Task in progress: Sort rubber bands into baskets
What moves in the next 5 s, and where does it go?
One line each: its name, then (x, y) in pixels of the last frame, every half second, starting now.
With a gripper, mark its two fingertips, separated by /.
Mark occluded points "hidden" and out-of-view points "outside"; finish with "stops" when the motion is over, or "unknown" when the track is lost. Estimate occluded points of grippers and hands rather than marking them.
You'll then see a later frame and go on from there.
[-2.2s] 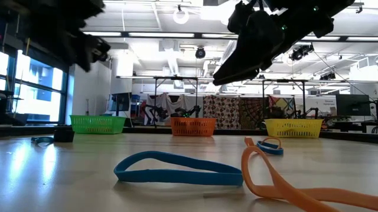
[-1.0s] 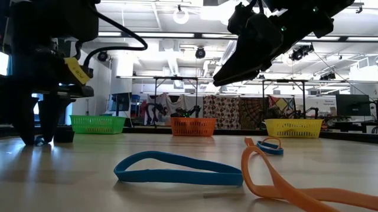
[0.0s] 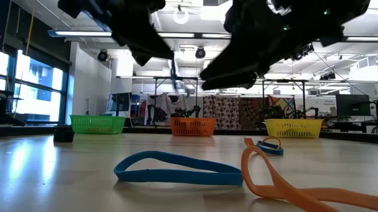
blue rubber band: (177, 75) (199, 55) (201, 57) (232, 74) (264, 91) (289, 114) hidden hidden hidden hidden hidden
robot's left gripper: (171, 57)/(171, 57) (189, 35)/(189, 35) (191, 35)/(190, 32) (193, 32)/(192, 21) (185, 41)/(184, 30) (184, 37)/(183, 25) (184, 37)/(182, 26) (184, 37)/(182, 26) (184, 35)/(182, 22) (184, 31)/(181, 17) (182, 21)/(177, 7)
robot's right gripper: (202, 78)/(204, 88) (185, 59)/(188, 70) (187, 65)/(187, 66) (205, 65)/(205, 65) (255, 82)/(255, 82) (292, 106)/(292, 106) (301, 124)/(301, 124) (297, 126)/(303, 122) (286, 106)/(294, 104) (264, 82)/(262, 86) (253, 99)/(247, 101)

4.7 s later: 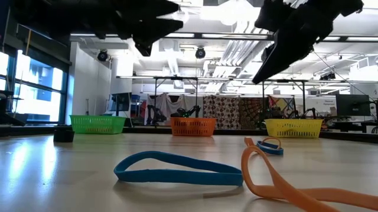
orange rubber band: (263, 144) (257, 144) (252, 144) (248, 144) (248, 144) (248, 144) (253, 144) (255, 144) (253, 144) stops
blue rubber band: (270, 148) (267, 148) (264, 148) (262, 148) stops
robot's left gripper: (183, 24)/(178, 9) (182, 20)/(176, 5) (181, 24)/(176, 9) (181, 26)/(175, 12) (181, 28)/(175, 14) (180, 30)/(175, 16) (180, 30)/(175, 16) (180, 32)/(174, 18) stops
robot's right gripper: (259, 78)/(255, 82) (253, 108)/(246, 110) (247, 143)/(237, 138) (224, 132)/(224, 132) (236, 129)/(233, 127) (241, 151)/(233, 147) (226, 134)/(225, 134) (244, 138)/(234, 134) (245, 135)/(234, 130) (246, 143)/(234, 138) (236, 138)/(235, 138)

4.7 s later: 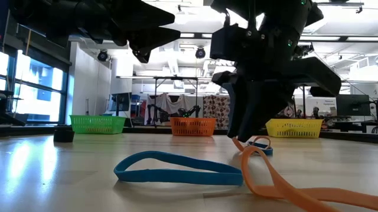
orange rubber band: (252, 145) (251, 145) (251, 145) (251, 145) (226, 117) (209, 92) (193, 75) (187, 70) (183, 68) (151, 86) (117, 101)
robot's left gripper: (180, 33)/(174, 19) (180, 33)/(174, 20) (179, 38)/(173, 25) (178, 40)/(172, 27) (178, 41)/(172, 28) (178, 59)/(175, 48) (177, 65)/(177, 54) (177, 67)/(177, 56) (178, 61)/(178, 61) (162, 74)/(162, 74) (114, 92)/(114, 92)
robot's right gripper: (241, 141)/(233, 138) (226, 122)/(226, 122) (243, 125)/(238, 123) (238, 148)/(229, 143) (217, 112)/(216, 112) (202, 83)/(202, 83) (186, 64)/(186, 64) (180, 56)/(180, 56) (179, 56)/(180, 56) (187, 52)/(192, 51) (203, 43)/(203, 43)

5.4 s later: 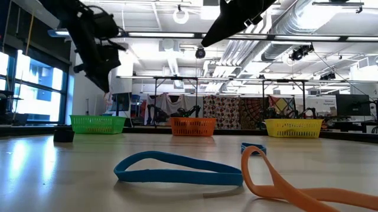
orange rubber band: (108, 100) (101, 120) hidden hidden hidden hidden hidden hidden hidden hidden hidden
blue rubber band: (178, 169) (178, 169) (178, 169) (178, 169) (178, 169) (178, 169) (178, 169) (178, 169) (179, 168) (182, 159) (184, 132)
robot's left gripper: (107, 91)/(107, 91) (101, 116)/(101, 116) (103, 113)/(105, 113) (111, 98)/(114, 98) (132, 63)/(128, 59) (137, 27)/(125, 16) (147, 62)/(134, 50) (168, 110)/(149, 99) (160, 159)/(135, 160) (167, 150)/(166, 151) (186, 82)/(186, 82)
robot's right gripper: (204, 44)/(204, 44) (205, 46)/(205, 46) (205, 46)/(205, 46) (205, 47)/(205, 47) (212, 51)/(212, 51) (206, 56)/(206, 56) (209, 48)/(209, 48) (211, 47)/(211, 47) (212, 49)/(212, 49) (214, 50)/(214, 50) (225, 65)/(225, 65)

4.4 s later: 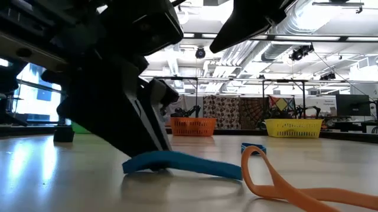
blue rubber band: (182, 164) (183, 137) (185, 110) (186, 83) (186, 75) (186, 75) (188, 76) (190, 76) (192, 74) (200, 71) (242, 88)
robot's left gripper: (166, 164)/(159, 166) (189, 84)/(189, 84) (180, 81)/(180, 81) (185, 73)/(185, 73) (189, 64)/(189, 64) (189, 66)/(189, 66) (187, 67)/(187, 67) (186, 70)/(186, 70) (187, 62)/(187, 62) (186, 75)/(186, 72) (185, 80)/(186, 73)
robot's right gripper: (213, 50)/(213, 50) (226, 62)/(226, 62) (216, 90)/(216, 90) (202, 78)/(203, 76) (193, 82)/(196, 75) (191, 81)/(191, 81) (198, 89)/(198, 88) (195, 79)/(197, 75) (187, 75)/(188, 73) (197, 70)/(197, 70) (243, 78)/(243, 78)

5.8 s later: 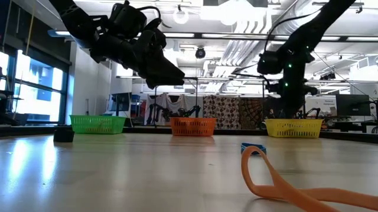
wide black rubber band: (64, 136) (64, 136) (64, 136) (64, 136) (64, 136) (64, 136) (73, 132) (115, 108) (167, 81) (179, 98) (187, 110)
robot's left gripper: (184, 83)/(184, 77) (183, 84)/(183, 78) (177, 83)/(175, 78) (139, 83)/(134, 79) (100, 103)/(87, 100) (85, 124)/(64, 124) (72, 137)/(56, 138) (123, 103)/(122, 103) (174, 76)/(174, 76) (187, 101)/(187, 101) (187, 107)/(188, 107)
robot's right gripper: (288, 120)/(288, 120) (287, 120)/(293, 117) (272, 114)/(275, 114) (247, 86)/(247, 86) (240, 71)/(240, 71) (242, 66)/(242, 66) stops

